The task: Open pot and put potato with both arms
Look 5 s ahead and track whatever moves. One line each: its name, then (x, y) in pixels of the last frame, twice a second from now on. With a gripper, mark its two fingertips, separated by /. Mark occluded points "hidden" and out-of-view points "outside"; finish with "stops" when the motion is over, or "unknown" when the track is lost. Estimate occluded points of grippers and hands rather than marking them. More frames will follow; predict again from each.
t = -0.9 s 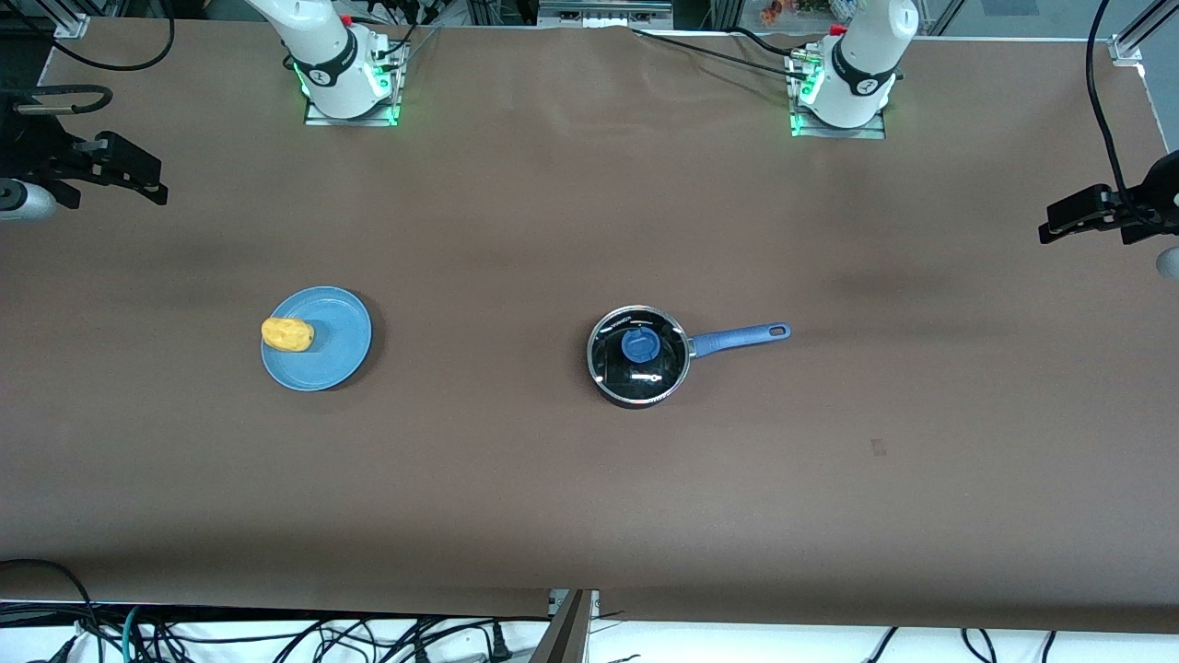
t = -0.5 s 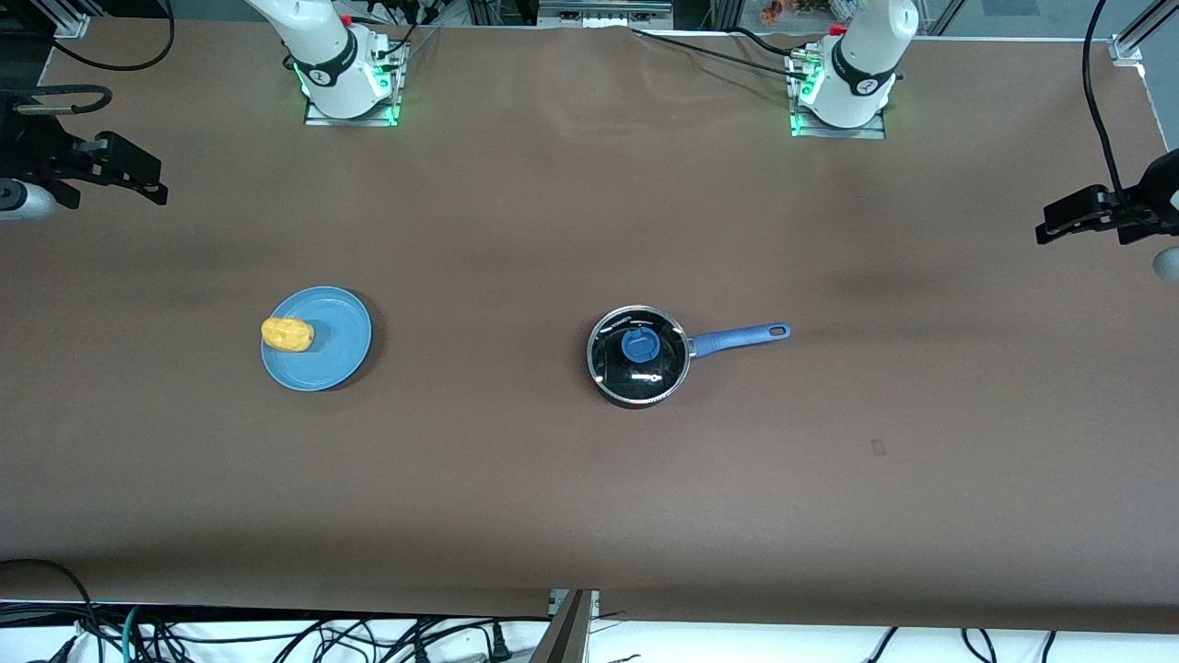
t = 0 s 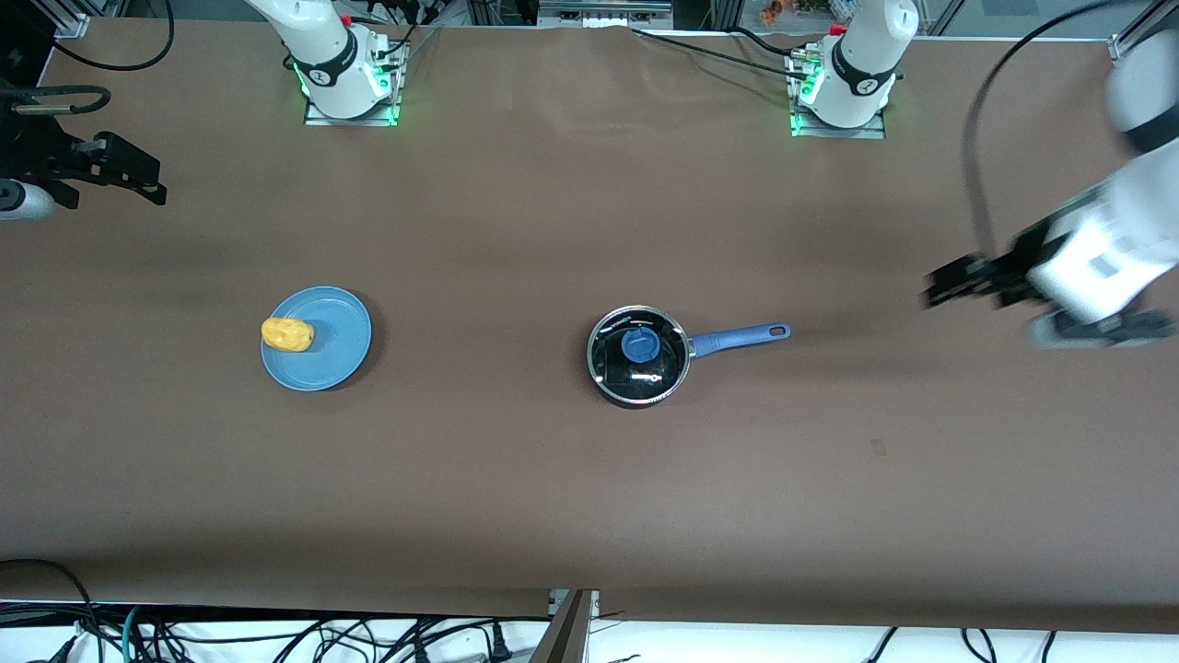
glass lid with blue knob: (637, 355) (637, 355) (637, 355) (637, 355) (637, 355) (656, 359) (778, 394) (845, 396) (912, 397) (969, 398) (969, 398)
yellow potato: (287, 333) (287, 333) (287, 333) (287, 333) (287, 333) (287, 333) (288, 333) (292, 330) (297, 327) (303, 324) (387, 321)
robot's left gripper: (927, 300)/(993, 300) (701, 354)/(755, 340) (622, 348)/(674, 334) (612, 355)/(663, 343) (619, 354)/(655, 345) (625, 351)/(662, 344) (798, 394)/(840, 397) (972, 389)/(1011, 399) (971, 392)/(1004, 400) (962, 389)/(1008, 399) (998, 327)/(1060, 333)
robot's right gripper: (79, 201)/(159, 198) (79, 201)/(159, 198) (85, 208)/(164, 205) (131, 259)/(199, 257) (216, 338)/(269, 343) (253, 332)/(296, 351) (248, 322)/(287, 344) (267, 315)/(302, 339) (273, 316)/(304, 337) (281, 312)/(312, 334) (366, 302)/(390, 334)

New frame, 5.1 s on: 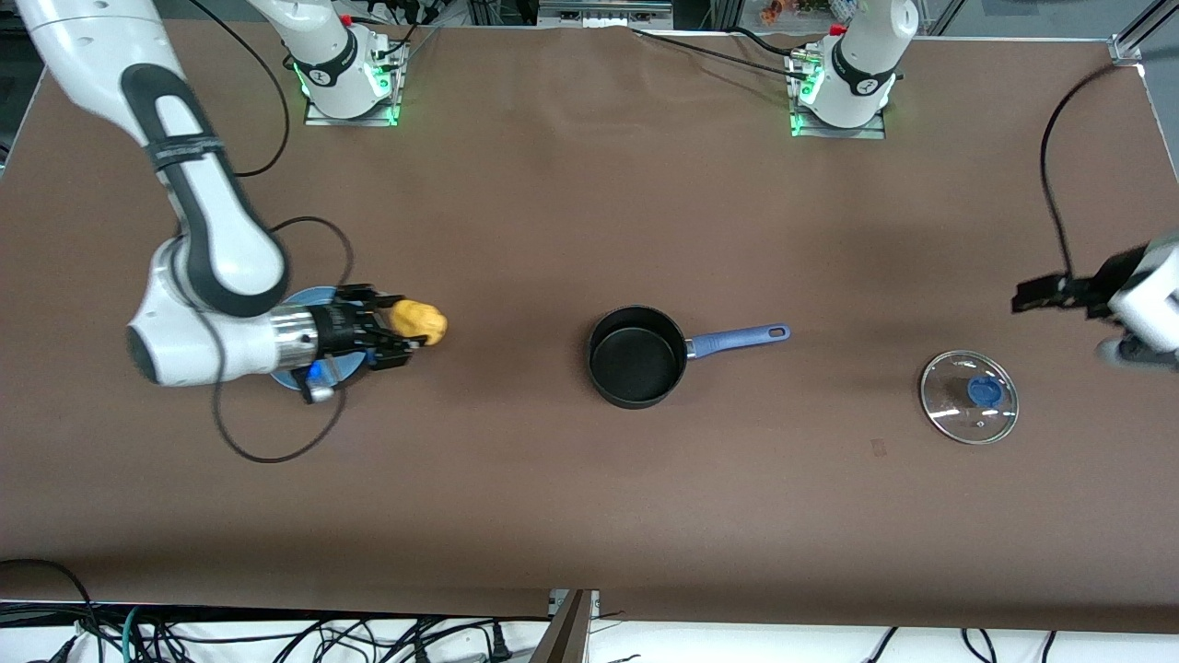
yellow potato: (418, 320) (599, 308) (610, 344) (621, 381) stops
robot's left gripper: (1018, 304)/(1087, 309) (1055, 237)/(1131, 237) (1030, 238)/(1105, 239) (1025, 242)/(1099, 243) (1028, 243)/(1102, 243) stops
robot's right gripper: (404, 302)/(426, 338) (584, 289)/(602, 328) (610, 301)/(628, 345) (517, 299)/(544, 344) (328, 254)/(372, 289) (193, 182)/(256, 199) (169, 191)/(240, 192) (143, 206)/(217, 202) (137, 216)/(212, 212) (122, 221)/(199, 217) (106, 218)/(187, 213)

